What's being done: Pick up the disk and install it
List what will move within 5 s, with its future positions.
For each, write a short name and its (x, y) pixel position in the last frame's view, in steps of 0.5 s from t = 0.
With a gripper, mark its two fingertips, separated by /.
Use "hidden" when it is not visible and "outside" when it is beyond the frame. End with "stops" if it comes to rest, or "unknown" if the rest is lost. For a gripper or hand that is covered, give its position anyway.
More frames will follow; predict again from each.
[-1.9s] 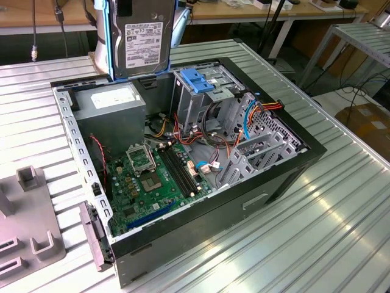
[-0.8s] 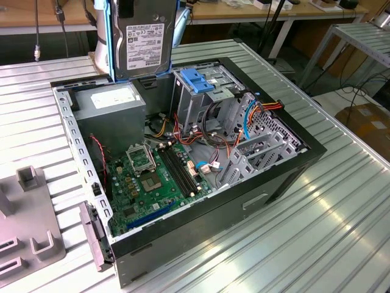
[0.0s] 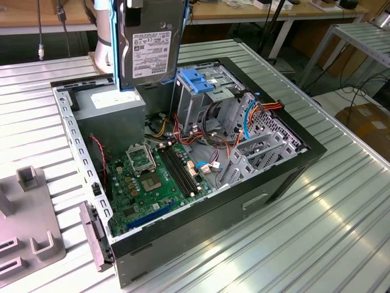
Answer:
hard disk in blue caddy: (148, 42) (158, 46) (167, 50) (177, 55) (186, 59) (199, 60) (211, 58) (218, 61) (227, 69) (237, 76) (248, 81)
black two-finger gripper: (133, 26)/(132, 21) (144, 32)/(142, 27) (155, 37)/(153, 32) (166, 42)/(163, 37) (177, 47)/(174, 42) (190, 48)/(187, 43) (205, 49)/(200, 44) (213, 52)/(209, 48) (223, 61)/(219, 56) (236, 67)/(231, 62) (250, 71)/(245, 67)

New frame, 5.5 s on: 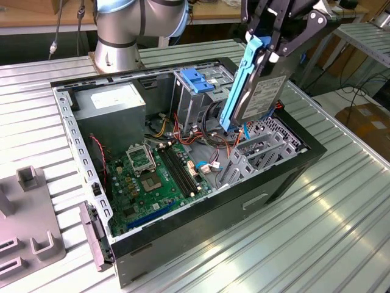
hard disk in blue caddy: (259, 85) (263, 90) (268, 95) (272, 100) (276, 105) (274, 110) (272, 114) (271, 115) stops
black two-finger gripper: (264, 76)/(258, 71) (270, 82)/(264, 77) (276, 88)/(269, 83) (282, 94)/(275, 89) (286, 101)/(279, 94) (283, 106)/(276, 100) (281, 111)/(274, 105) (281, 112)/(273, 106) stops

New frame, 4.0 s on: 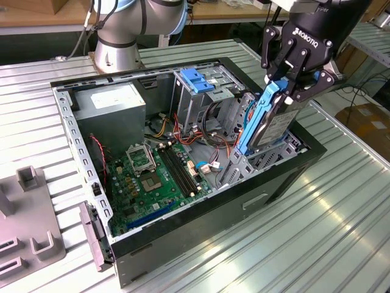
hard disk in blue caddy: (271, 117) (270, 117) (270, 118) (270, 119) (269, 120) (268, 121) (267, 124) (265, 127) (263, 131) (261, 135) (257, 143)
black two-finger gripper: (280, 114)/(272, 107) (280, 114)/(272, 108) (279, 115)/(272, 109) (279, 116)/(272, 109) (279, 117)/(271, 111) (277, 119)/(271, 113) (276, 122)/(269, 116) (274, 125)/(267, 119) (271, 129)/(265, 123) (268, 134)/(262, 128) (264, 141)/(257, 135)

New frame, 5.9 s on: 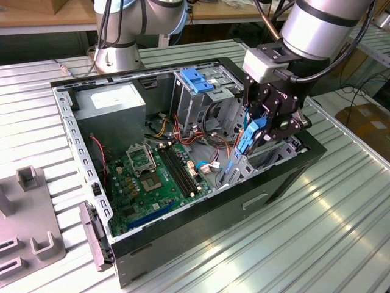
hard disk in blue caddy: (254, 147) (252, 152) (250, 156) (249, 161) stops
black two-finger gripper: (261, 145)/(255, 139) (261, 143)/(256, 138) (261, 141)/(256, 136) (261, 139)/(257, 135) (262, 138)/(258, 135) (262, 138)/(259, 135) (264, 137)/(261, 134) (270, 135)/(267, 132) (273, 130)/(270, 128) (275, 126)/(272, 123) (277, 121)/(274, 118)

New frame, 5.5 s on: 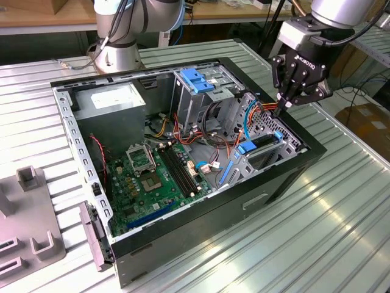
black two-finger gripper: (278, 116)/(275, 114) (279, 116)/(276, 114) (280, 116)/(277, 114) (282, 116)/(277, 114) (284, 116)/(277, 113) (286, 115)/(277, 111) (289, 110)/(280, 106) (290, 107)/(281, 104) stops

